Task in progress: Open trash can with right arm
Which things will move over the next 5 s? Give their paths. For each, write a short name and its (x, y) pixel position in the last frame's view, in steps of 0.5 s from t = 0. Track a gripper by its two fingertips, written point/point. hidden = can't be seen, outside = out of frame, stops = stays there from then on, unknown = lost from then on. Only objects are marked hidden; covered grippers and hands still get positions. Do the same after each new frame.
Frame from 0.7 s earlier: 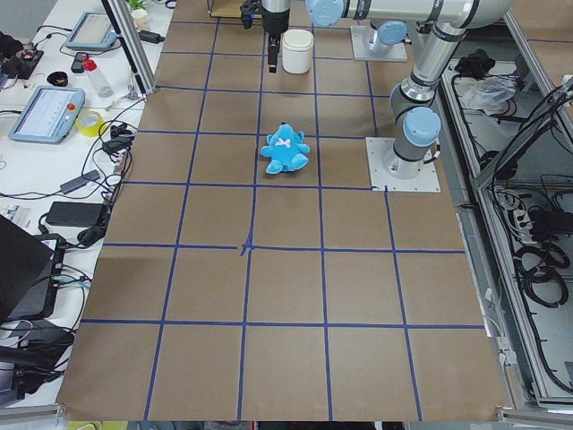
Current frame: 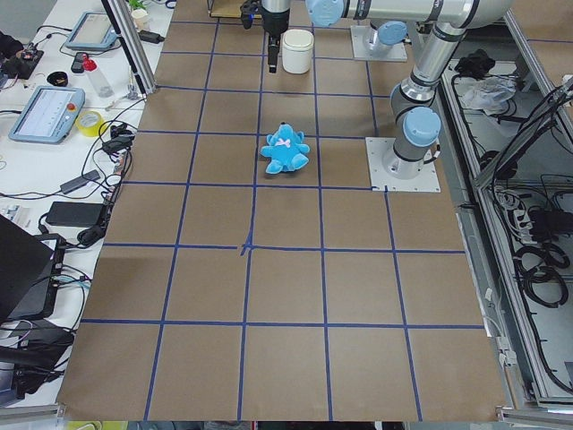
right gripper: outside outside outside outside outside outside (295, 21)/(295, 19) (297, 27)/(297, 25) (300, 33)/(300, 32) stops

